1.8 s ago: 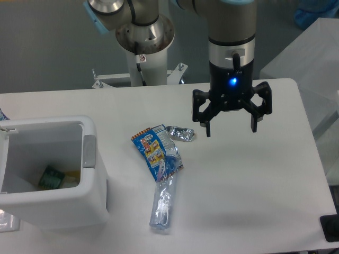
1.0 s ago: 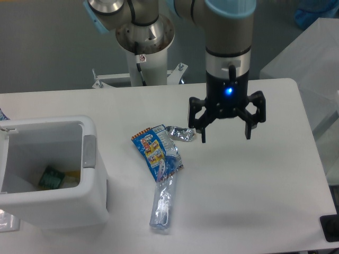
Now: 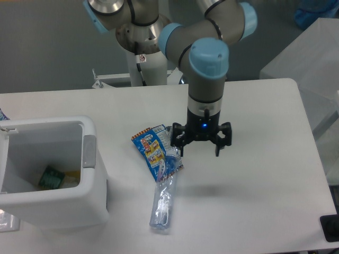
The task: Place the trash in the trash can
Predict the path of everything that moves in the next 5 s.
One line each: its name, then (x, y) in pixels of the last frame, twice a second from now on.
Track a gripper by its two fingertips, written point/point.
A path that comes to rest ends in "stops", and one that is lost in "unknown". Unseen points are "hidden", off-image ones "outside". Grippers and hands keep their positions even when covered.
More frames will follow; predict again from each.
gripper: (214, 153)/(182, 153) (199, 150)/(169, 146) (191, 148)/(164, 141) (195, 164)/(166, 158) (197, 197)/(166, 192) (186, 213)/(155, 210) (180, 218)/(150, 215) (178, 221)/(148, 218) (177, 221)/(148, 219) (176, 223)/(147, 220) (173, 223)/(151, 221)

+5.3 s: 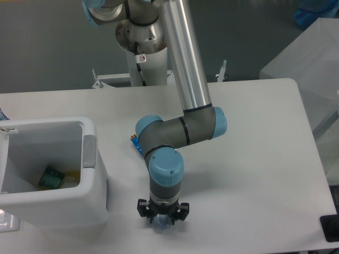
clear plastic bottle: (165, 195) (165, 195) (166, 194) (179, 204) (205, 203) (207, 183) (137, 180) (67, 178) (49, 177) (50, 177) (56, 178)
gripper: (173, 222)/(152, 221) (172, 222)/(153, 220) (173, 222)/(154, 220) (192, 232)/(169, 231) (258, 237)/(229, 246) (250, 197)/(215, 207) (137, 195)/(98, 199) (81, 201)/(42, 202) (55, 203)/(17, 202) (56, 211)/(16, 210) (53, 202)/(13, 200)

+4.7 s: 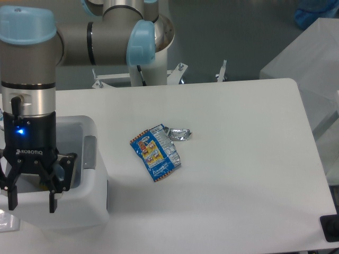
clear plastic bottle: (54, 174) (58, 182) stops
gripper: (53, 208)/(14, 207) (64, 195)/(17, 193) (189, 173)/(147, 182) (233, 156)/(199, 169) (217, 143)/(185, 148) (211, 140)/(184, 131) (200, 133)/(179, 119) (191, 131)/(174, 115) (192, 138)/(175, 121) (192, 140)/(176, 124) (192, 140)/(177, 127)

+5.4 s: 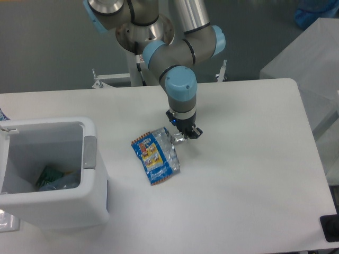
blue foil snack wrapper: (157, 155) (162, 162) (166, 170) (182, 166) (192, 158) (167, 140) (141, 103) (101, 83) (53, 91) (47, 119) (53, 141)
gripper: (188, 138)/(182, 133) (186, 136)/(186, 136) (196, 147)/(196, 147) (201, 151)/(201, 151) (200, 144)/(200, 144) (191, 125)/(191, 125) (165, 78)/(165, 78) (101, 50)/(101, 50) (52, 60)/(52, 60) (52, 95)/(52, 95) (63, 129)/(63, 129)

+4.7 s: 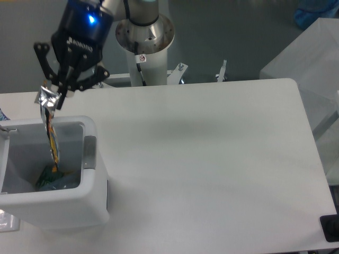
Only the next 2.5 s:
blue foil snack wrapper: (50, 128) (55, 148) (60, 166) (68, 172) (73, 176) (73, 176)
gripper: (58, 108)/(58, 108) (64, 136)/(64, 136) (69, 151)/(57, 148) (84, 155)/(49, 145) (164, 174)/(116, 169) (240, 162)/(193, 163)

